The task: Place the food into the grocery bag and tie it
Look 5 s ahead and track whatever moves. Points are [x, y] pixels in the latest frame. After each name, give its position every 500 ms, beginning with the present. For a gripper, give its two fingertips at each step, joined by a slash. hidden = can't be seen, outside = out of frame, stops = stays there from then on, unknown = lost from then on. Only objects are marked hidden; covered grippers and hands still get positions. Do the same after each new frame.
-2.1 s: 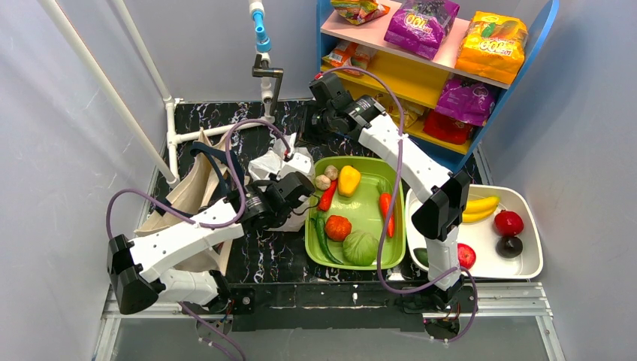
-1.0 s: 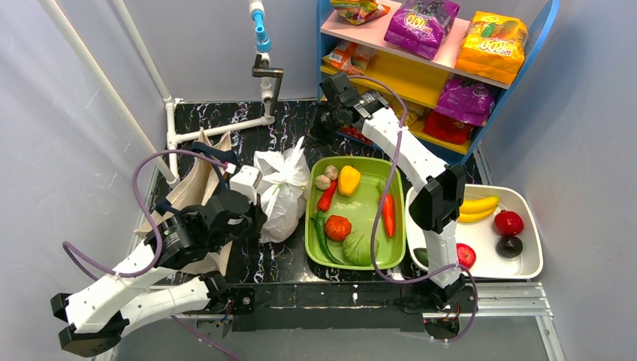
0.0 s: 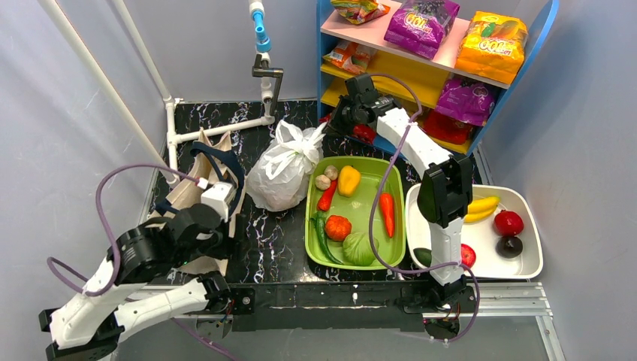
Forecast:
beige canvas tote bag: [198, 206] [198, 206] [199, 207] [200, 209] [200, 209] [201, 209] [202, 209] [218, 192] [233, 191] [232, 192] [227, 192]
robot's left gripper: [230, 236]/[251, 243] [259, 187]/[290, 202] [262, 161]/[293, 175] [214, 143]/[250, 149] [160, 182]/[198, 183] [162, 184]/[195, 182] [190, 186]/[190, 186] [205, 177]/[205, 177] [214, 177]/[214, 177] [190, 181]/[190, 181] [171, 200]/[171, 200]
robot's right gripper: [322, 131]/[322, 131] [309, 132]/[323, 140] [324, 130]/[346, 138] [360, 147]/[384, 151] [342, 151]/[364, 154] [320, 158]/[340, 159] [323, 168]/[343, 168] [283, 170]/[302, 174] [263, 180]/[280, 182] [271, 179]/[271, 179] [267, 180]/[267, 180]

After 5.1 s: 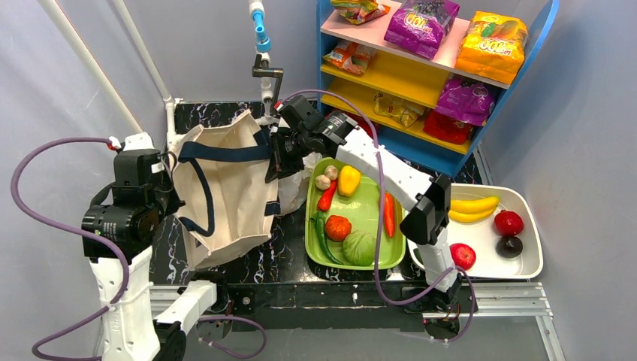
beige canvas tote bag: [226, 192] [233, 201] [236, 203] stops
purple snack bag: [421, 26] [421, 26] [421, 26] [421, 26] [421, 26] [421, 26] [421, 26] [421, 25] [409, 25] [362, 51] [290, 125]
robot's left gripper: [168, 197]/[168, 197] [194, 205]/[194, 205] [203, 200]/[203, 200] [204, 201]/[204, 201] stops
robot's right gripper: [268, 179]/[268, 179] [265, 180]/[276, 180] [303, 149]/[327, 147] [363, 82]/[395, 85] [416, 30]/[445, 42] [423, 27]/[451, 39] [423, 35]/[443, 43] [429, 40]/[429, 40] [409, 38]/[409, 38] [369, 52]/[369, 52] [319, 95]/[319, 95]

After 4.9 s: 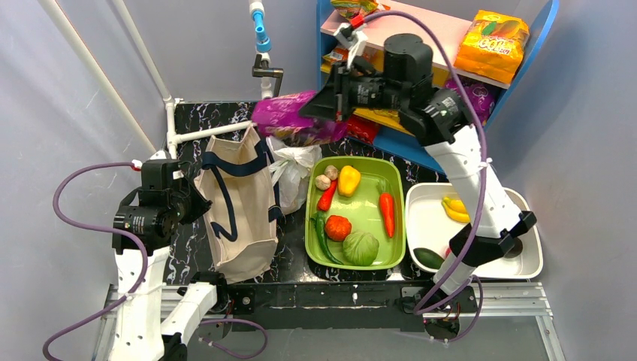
purple snack bag: [298, 119] [254, 157] [242, 171] [244, 186] [248, 209] [247, 224] stops
robot's right gripper: [299, 110]/[299, 110] [243, 154]/[243, 154] [243, 164]/[243, 164] [255, 178]/[255, 178] [242, 197]/[254, 177] [254, 168]/[272, 143] [307, 99]/[340, 81] [390, 49]/[432, 36] [450, 37]/[493, 30] [469, 43]/[509, 39] [492, 39]/[499, 39]

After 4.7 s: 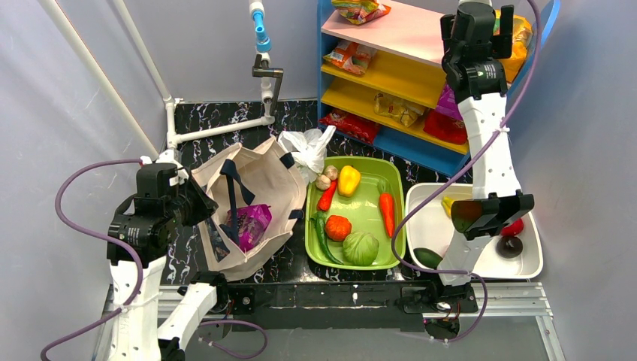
orange snack bag: [495, 46] [495, 42] [428, 83] [358, 126] [288, 170] [265, 198] [254, 219] [253, 231] [254, 228] [262, 221] [266, 217]
robot's right gripper: [469, 43]/[509, 39] [493, 39]/[499, 39] [468, 43]/[470, 43] [390, 76]/[391, 76] [338, 123]/[339, 123] [281, 173]/[282, 173] [262, 196]/[263, 195] [254, 222]/[255, 221] [243, 233]/[258, 220] [264, 198]/[283, 183] [313, 203]/[333, 199]

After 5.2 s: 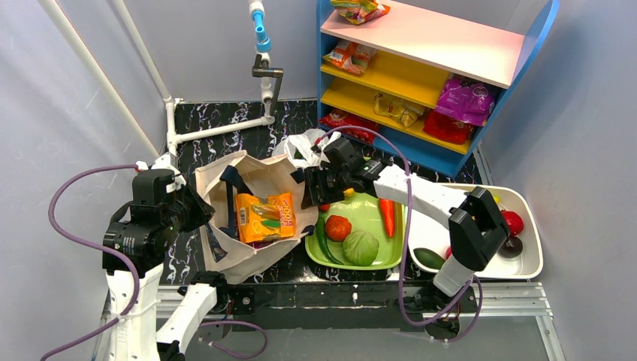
purple snack bag: [258, 228] [257, 229] [257, 235] [267, 231] stops
orange snack bag: [266, 217] [264, 217] [260, 218] [251, 222] [248, 227] stops
robot's left gripper: [213, 209]/[213, 209] [212, 211]/[212, 211] [209, 212]/[209, 212] [220, 223]/[220, 223] [211, 230]/[211, 230] [192, 230]/[211, 219] [172, 228]/[204, 208] [163, 235]/[196, 215] [149, 224]/[182, 205] [152, 218]/[186, 202] [153, 219]/[187, 202]
robot's right gripper: [302, 205]/[319, 202] [305, 204]/[307, 204] [295, 187]/[295, 187] [258, 188]/[258, 188] [262, 190]/[262, 190] [257, 181]/[276, 180] [312, 137]/[337, 139] [311, 153]/[336, 161] [301, 152]/[325, 163] [299, 155]/[315, 164] [304, 157]/[304, 157]

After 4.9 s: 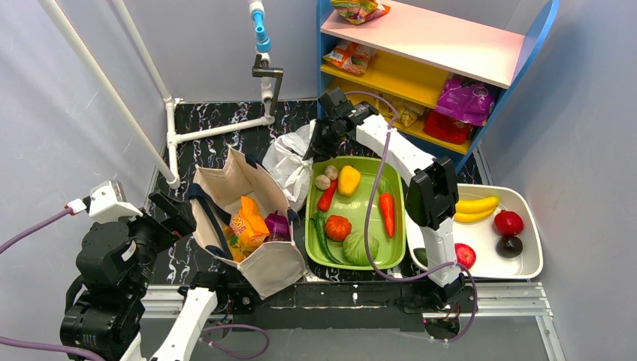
white plastic bag: [290, 166] [290, 161] [283, 132] [274, 106] [259, 110] [253, 135] [245, 165] [238, 198] [234, 203] [250, 205] [265, 206]
beige canvas tote bag: [251, 223] [251, 223] [251, 223] [251, 223] [251, 223] [251, 223] [251, 223] [251, 223] [251, 223] [259, 223] [266, 223]
robot's left gripper: [152, 218]/[187, 202] [153, 222]/[187, 206] [157, 231]/[190, 214] [164, 235]/[193, 219] [172, 237]/[195, 225] [174, 237]/[195, 226] [175, 237]/[195, 226] [182, 234]/[197, 225] [189, 233]/[199, 227] [212, 215]/[224, 210] [234, 209]/[246, 206]
robot's right gripper: [304, 159]/[309, 162] [299, 147]/[299, 147] [293, 117]/[293, 117] [280, 89]/[280, 89] [264, 99]/[264, 99] [265, 108]/[265, 108] [246, 163]/[246, 163] [255, 202]/[255, 202] [247, 205]/[247, 205] [271, 221]/[271, 221] [282, 231]/[282, 231]

